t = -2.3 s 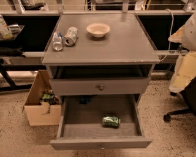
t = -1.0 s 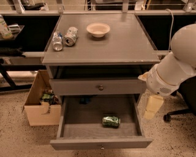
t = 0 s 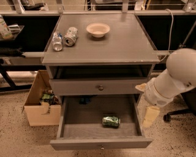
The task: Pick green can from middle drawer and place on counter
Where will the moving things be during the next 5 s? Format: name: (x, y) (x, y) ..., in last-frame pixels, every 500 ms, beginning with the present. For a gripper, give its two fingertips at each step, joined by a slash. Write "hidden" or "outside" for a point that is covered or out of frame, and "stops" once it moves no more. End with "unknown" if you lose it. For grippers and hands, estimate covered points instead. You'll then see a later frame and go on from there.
robot gripper: (135, 87)/(143, 128) (131, 94)/(138, 133) (125, 99)/(131, 135) (121, 102)/(126, 135) (120, 104)/(124, 135) (119, 106)/(122, 135) (118, 108)/(121, 135) (118, 110)/(119, 134) (116, 112)/(116, 132) (115, 115)/(114, 129) (114, 115)/(113, 126)

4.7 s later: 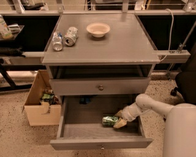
green can: (111, 121) (111, 120) (110, 118) (109, 116) (109, 115) (111, 111) (115, 105) (116, 103) (120, 96) (126, 82) (128, 74)
robot gripper: (115, 116)/(114, 127) (114, 114)/(113, 126) (113, 112)/(112, 124) (112, 110)/(113, 122) (112, 109)/(112, 122) (114, 104)/(115, 118) (117, 97)/(119, 113) (118, 95)/(119, 112) (123, 88)/(124, 105) (129, 74)/(129, 91) (131, 66)/(131, 84)

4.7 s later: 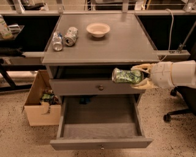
green can: (127, 76) (128, 72) (127, 66) (127, 59) (128, 53) (127, 47) (127, 44) (128, 42) (128, 41) (128, 42) (129, 43)
robot gripper: (131, 69)/(131, 86) (131, 65)/(131, 82) (131, 59)/(130, 75) (131, 52)/(129, 68) (133, 48)/(130, 63) (133, 44)/(128, 57) (133, 41)/(128, 54) (134, 39)/(128, 51) (135, 38)/(128, 50) (135, 36)/(127, 51) (141, 30)/(127, 57)

